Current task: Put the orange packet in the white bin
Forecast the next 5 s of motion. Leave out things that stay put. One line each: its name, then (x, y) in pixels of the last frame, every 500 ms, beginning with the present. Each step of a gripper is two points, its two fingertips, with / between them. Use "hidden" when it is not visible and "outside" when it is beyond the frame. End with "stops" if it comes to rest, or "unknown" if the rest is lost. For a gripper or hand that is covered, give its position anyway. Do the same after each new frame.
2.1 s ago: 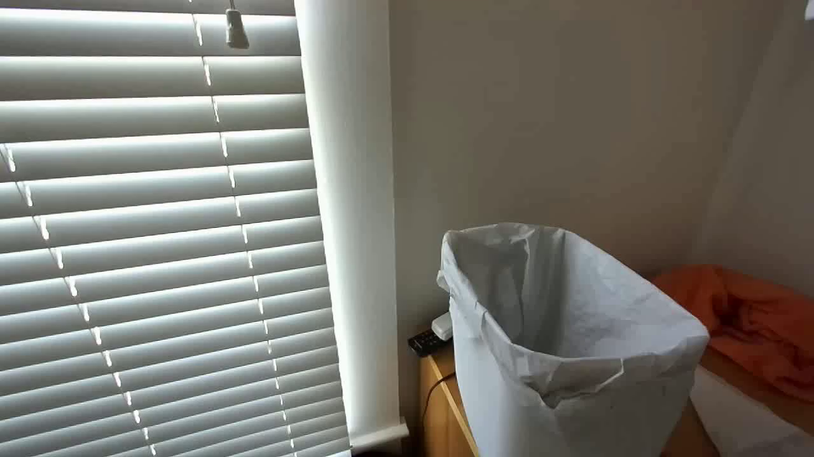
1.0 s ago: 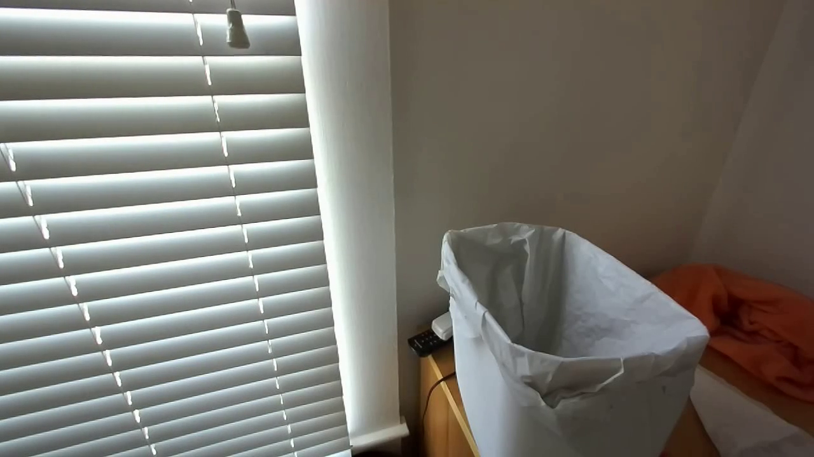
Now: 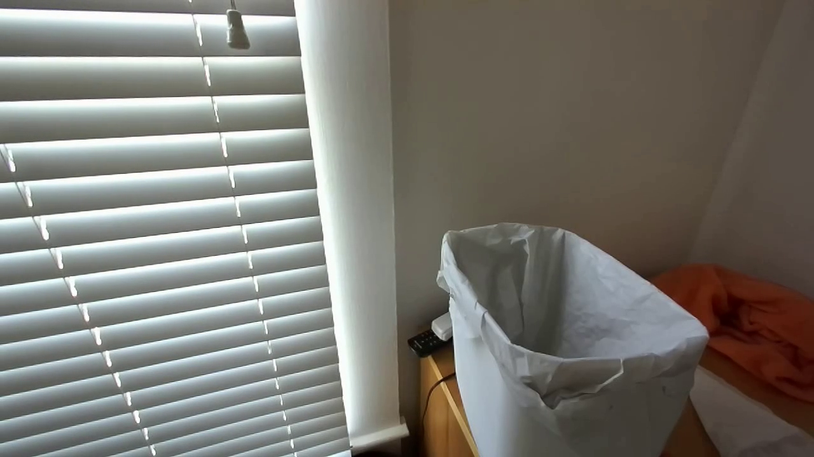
gripper: outside outside outside outside outside outside/(796, 450) outside/(703, 442) outside outside outside outside

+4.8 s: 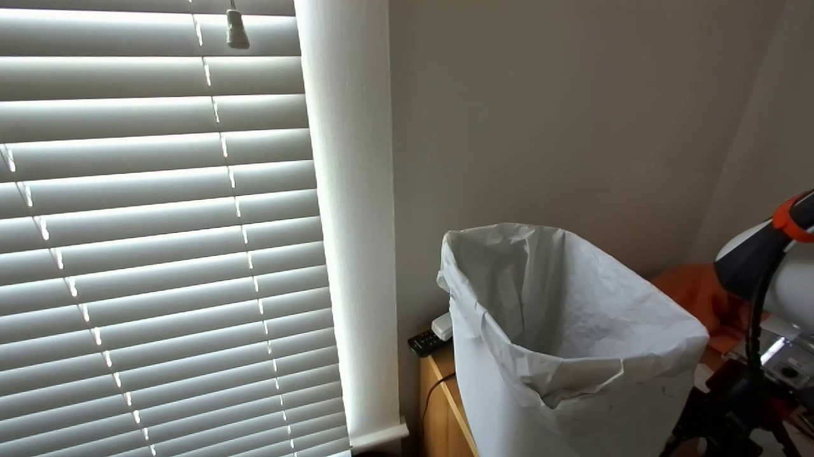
orange Cheetos packet: hidden (649, 450) (660, 448) (688, 426) (731, 364) (736, 346) (736, 273) (738, 208) (688, 196) (581, 379) (574, 391)
gripper: outside outside outside (719, 425)/(718, 425) (767, 356)/(767, 356) (773, 342)/(772, 342) (786, 267)/(786, 267) (796, 196)/(796, 195) (735, 182)/(735, 181) (701, 199)/(703, 175) (713, 202)/(720, 140)

